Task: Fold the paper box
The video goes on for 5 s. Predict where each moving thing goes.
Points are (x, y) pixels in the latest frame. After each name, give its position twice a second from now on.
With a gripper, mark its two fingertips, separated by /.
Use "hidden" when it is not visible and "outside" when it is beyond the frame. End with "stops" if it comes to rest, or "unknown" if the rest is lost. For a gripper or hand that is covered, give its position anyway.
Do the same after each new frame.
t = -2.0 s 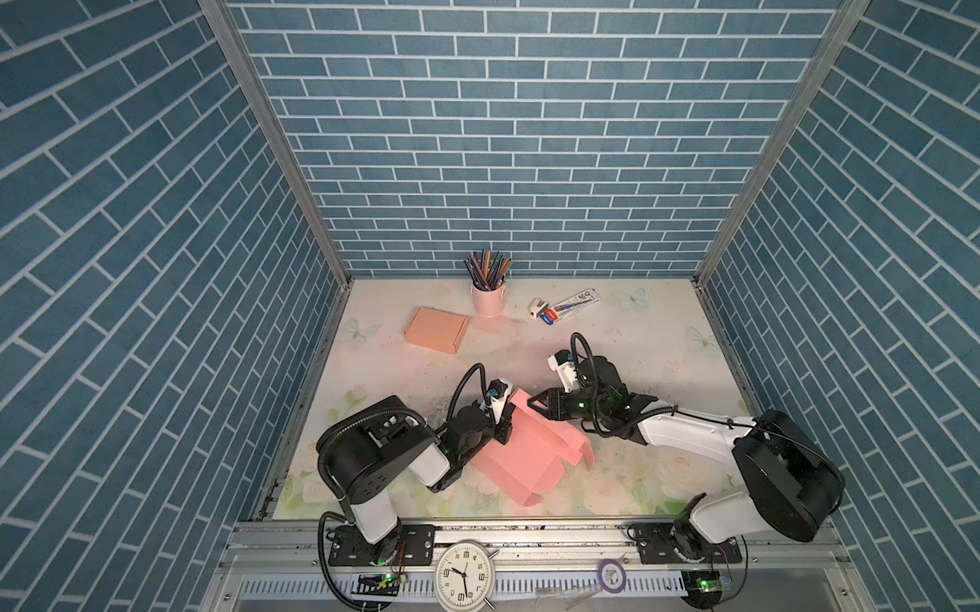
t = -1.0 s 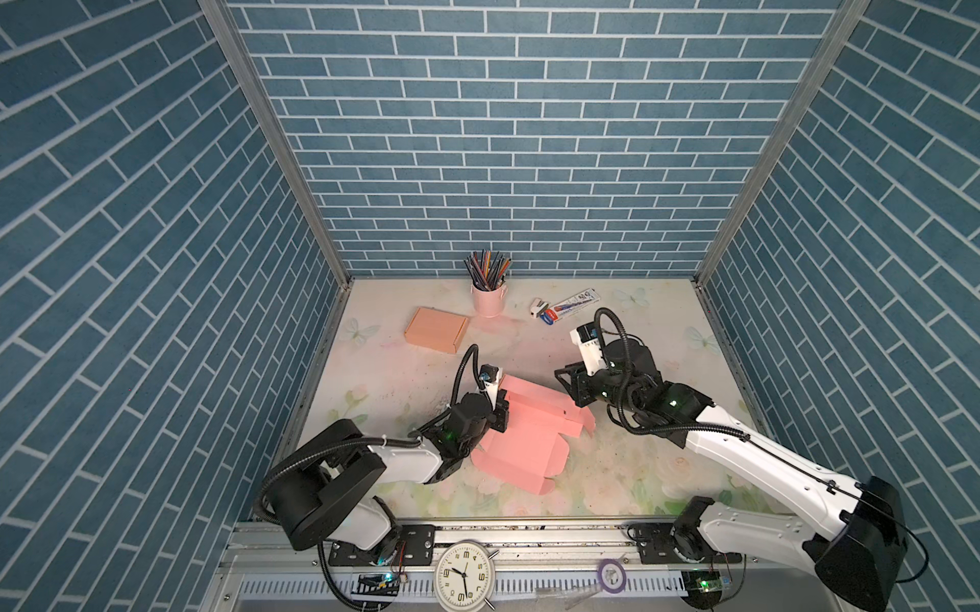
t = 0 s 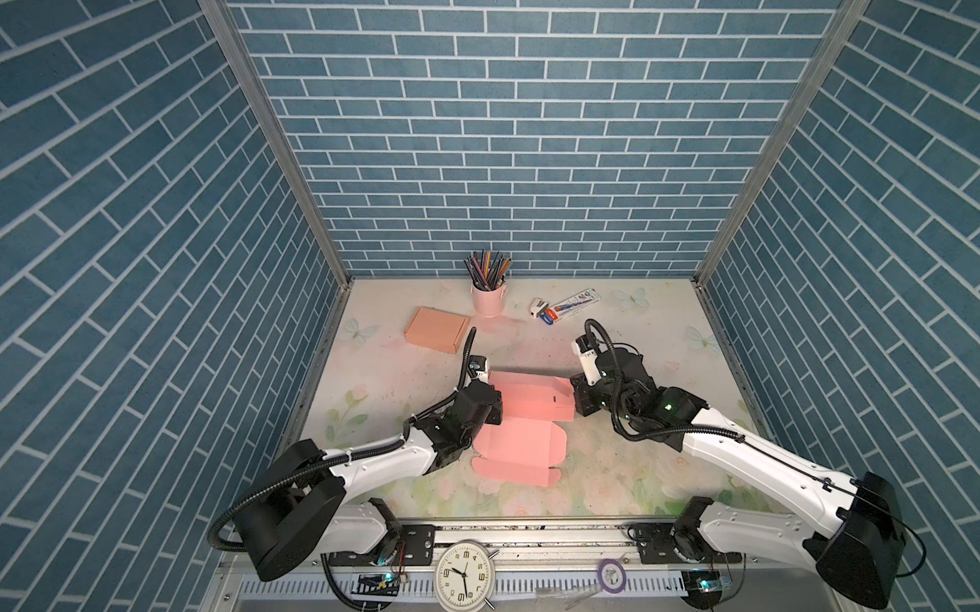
robot's left gripper: (491, 388)/(493, 388) (490, 389)/(492, 389) (490, 388)/(492, 389) (493, 389)/(494, 389) (490, 389)/(492, 389) (472, 380)/(474, 380) (472, 376)/(473, 376) (478, 381)/(480, 381) (479, 380)/(481, 380) (478, 384)/(480, 383) (465, 383)/(467, 383)
robot's right gripper: (572, 380)/(573, 380) (569, 384)/(570, 384) (558, 394)/(558, 394) (549, 387)/(550, 387) (559, 390)/(560, 390) (570, 400)/(577, 395) (564, 401)/(575, 392) (554, 397)/(566, 384) (549, 390)/(558, 381) (544, 391)/(554, 383) (559, 393)/(570, 383)

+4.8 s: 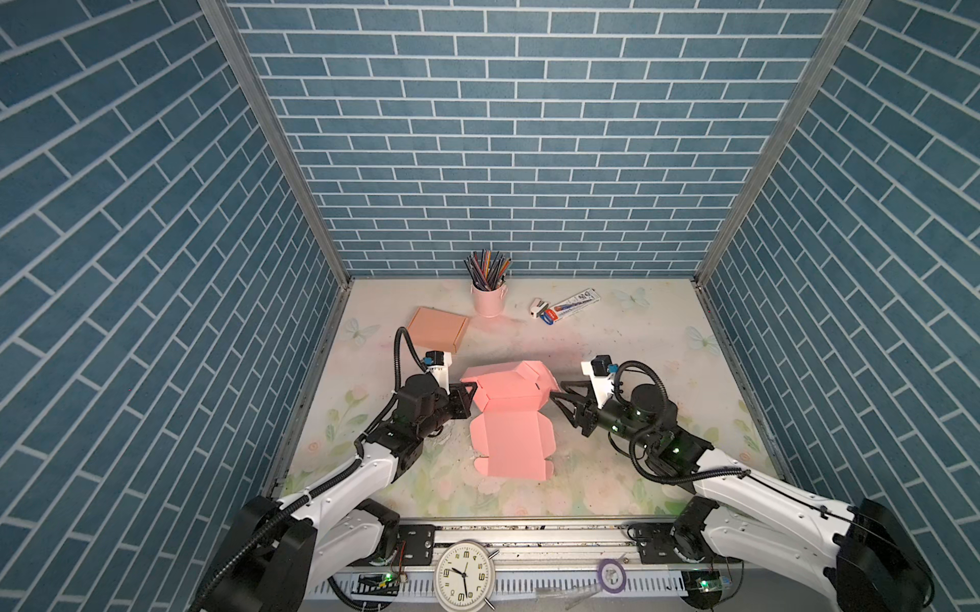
robot's right gripper: (551, 394)/(561, 385) (568, 388)/(578, 379) (551, 394)/(561, 385) (538, 397)/(545, 387) (527, 401)/(532, 393) (512, 393)/(520, 384) (515, 382)/(526, 375) (523, 375)/(533, 370) (528, 372)/(532, 369) stops

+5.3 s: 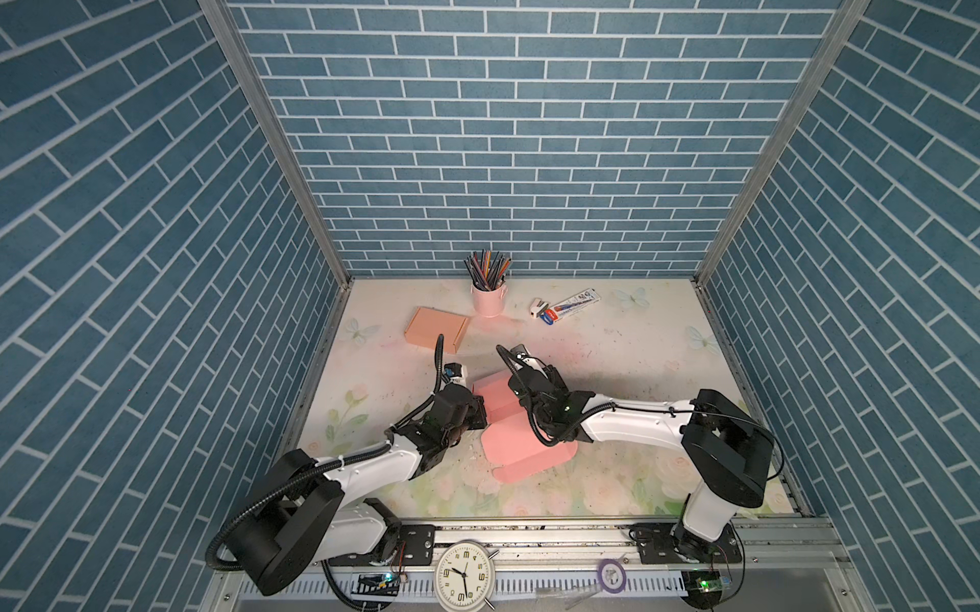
robot's left gripper: (480, 400)/(483, 399) (480, 400)/(484, 399) (482, 398)/(485, 398) (482, 395)/(485, 395) (494, 389)/(497, 390) (496, 392)/(500, 394) (490, 400)/(496, 402) (488, 401)/(494, 404) (486, 402)/(493, 405) (485, 411)/(497, 416) (487, 426)/(501, 431)
robot's right gripper: (534, 371)/(536, 370) (534, 372)/(536, 371) (532, 381)/(542, 375) (533, 382)/(552, 372) (541, 372)/(557, 365) (529, 387)/(544, 381) (526, 387)/(540, 381) (526, 387)/(539, 381) (524, 378)/(542, 369) (518, 384)/(538, 370) (520, 392)/(539, 374)

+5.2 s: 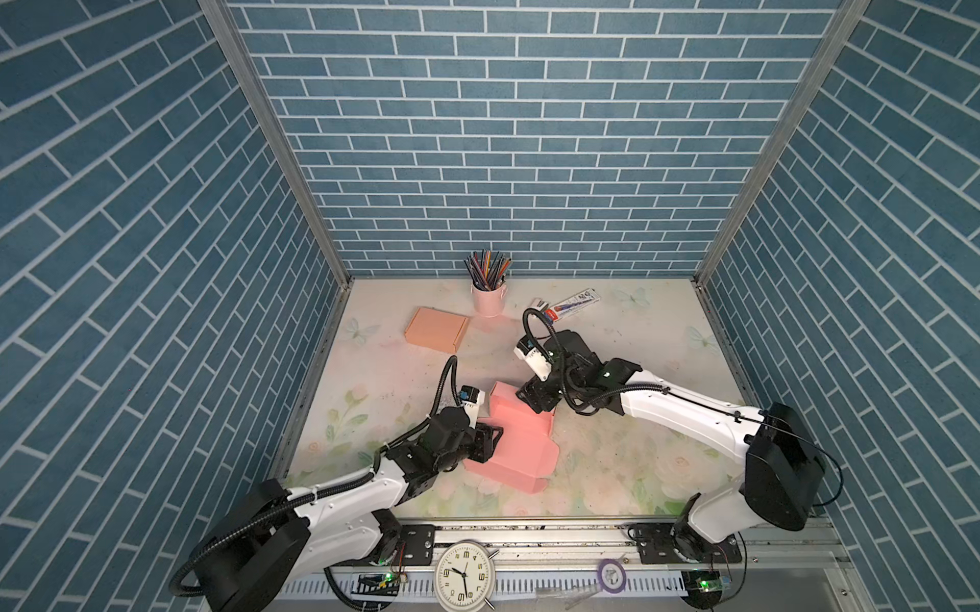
pink paper box: (514, 438) (514, 438) (515, 437) (517, 435) (518, 431) (520, 421) (519, 413) stops
robot's left gripper: (487, 427)/(502, 431) (485, 430)/(500, 432) (479, 430)/(494, 432) (478, 427)/(493, 429) (477, 423)/(493, 424) (475, 424)/(492, 426) (463, 431)/(489, 432) (471, 439)/(493, 437) (480, 434)/(494, 431) stops
robot's right gripper: (517, 395)/(536, 377) (508, 408)/(524, 387) (516, 404)/(530, 387) (524, 396)/(535, 382) (539, 387)/(551, 376) (551, 387)/(563, 377) (560, 391)/(572, 382) stops

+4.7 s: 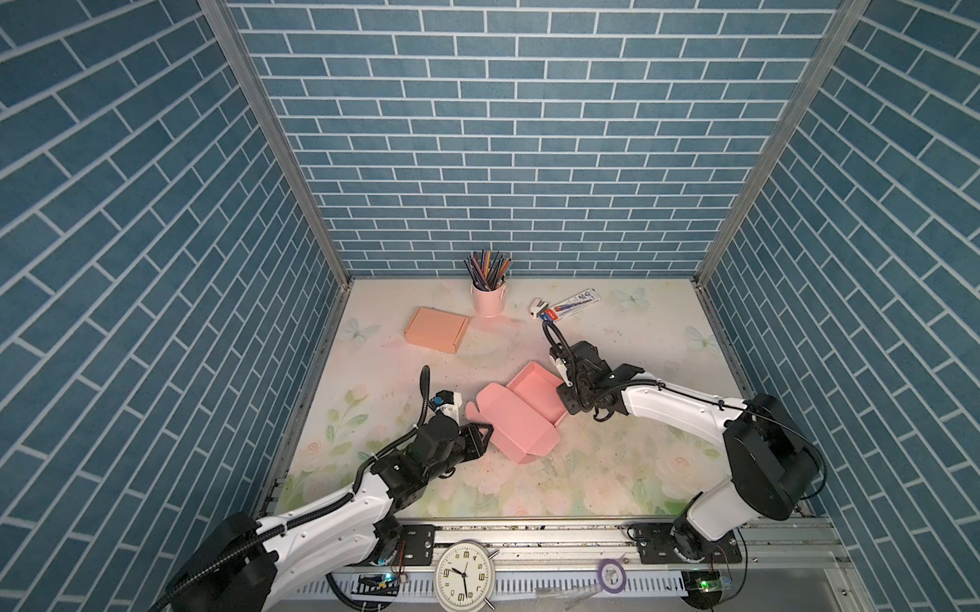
robot's left gripper: (483, 431)/(492, 428) (487, 428)/(491, 426) (489, 418)/(490, 418) (489, 404)/(490, 404) (496, 391)/(497, 391) (498, 389)/(499, 390) (497, 390)/(497, 390) (496, 390)/(497, 390) (494, 388)/(494, 389) (475, 374)/(493, 384) (478, 390)/(497, 397)
robot's right gripper: (562, 395)/(576, 386) (553, 396)/(567, 384) (546, 395)/(558, 382) (540, 392)/(552, 375) (537, 375)/(547, 356) (524, 371)/(529, 348) (523, 378)/(525, 359) (523, 373)/(525, 358) (522, 371)/(523, 366) (533, 378)/(533, 377) (547, 385)/(547, 384)

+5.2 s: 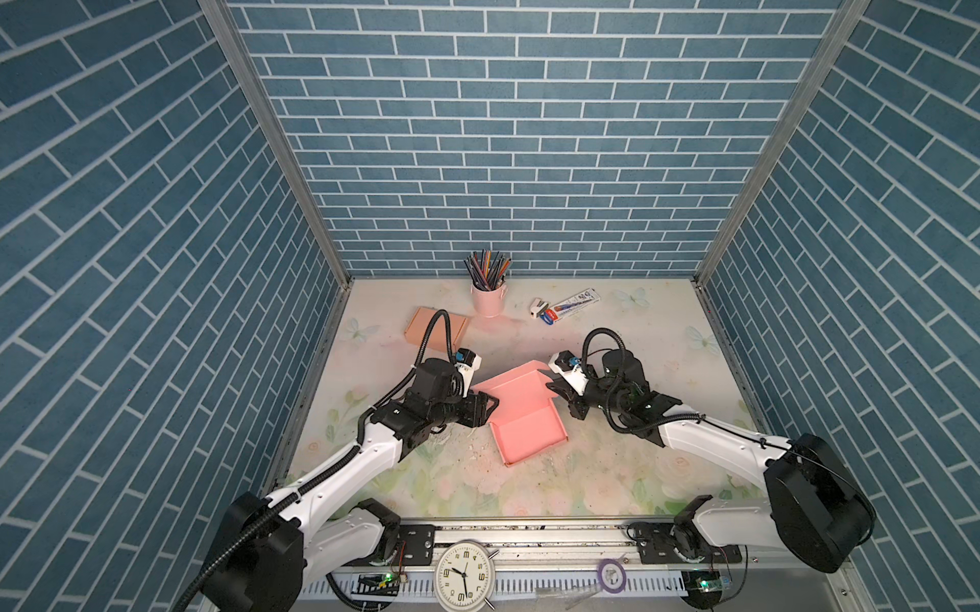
pink paper box: (521, 412) (523, 410) (525, 411) (525, 412) (524, 411) (525, 405) (523, 394) (521, 387) (523, 387) (525, 396) (527, 404)
robot's left gripper: (479, 396)/(498, 402) (478, 403)/(489, 406) (482, 407)/(486, 408) (483, 410)/(484, 410) (483, 411)/(484, 411) (484, 405)/(484, 405) (488, 382)/(489, 382) (492, 368)/(492, 368) (493, 373)/(493, 373) (498, 381)/(499, 382) (498, 388)/(498, 389)

